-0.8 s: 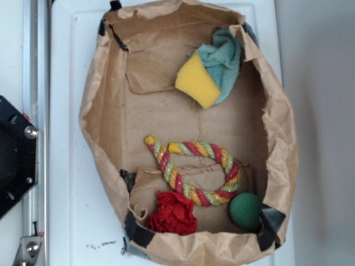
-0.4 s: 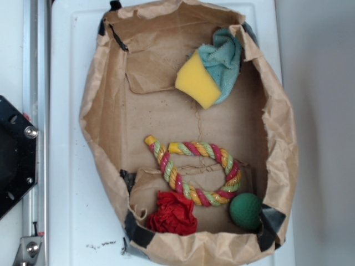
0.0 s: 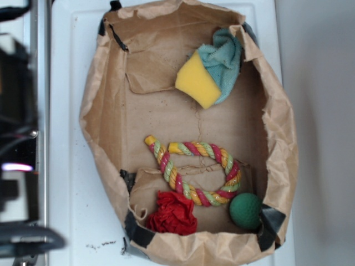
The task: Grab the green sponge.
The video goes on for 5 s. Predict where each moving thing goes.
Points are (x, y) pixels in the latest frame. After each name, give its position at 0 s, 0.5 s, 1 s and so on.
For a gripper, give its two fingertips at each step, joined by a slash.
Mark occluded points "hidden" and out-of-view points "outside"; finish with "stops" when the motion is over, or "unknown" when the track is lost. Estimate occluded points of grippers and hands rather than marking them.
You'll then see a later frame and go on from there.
black robot gripper: outside outside (114, 129)/(114, 58) (141, 122)/(136, 55) (171, 114)/(163, 52) (180, 109)/(176, 49) (182, 113)/(183, 55) (183, 117)/(194, 61) (181, 126)/(208, 75) (179, 118)/(211, 71) (180, 103)/(212, 58)

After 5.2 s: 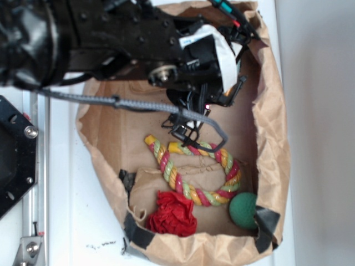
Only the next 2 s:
teal cloth: (220, 64) (221, 64) (220, 64) (217, 68) (206, 85)
black robot gripper: (183, 100)/(214, 54) (187, 100)/(215, 57) (189, 95)/(210, 64) (191, 89)/(204, 69) (191, 87)/(204, 66)

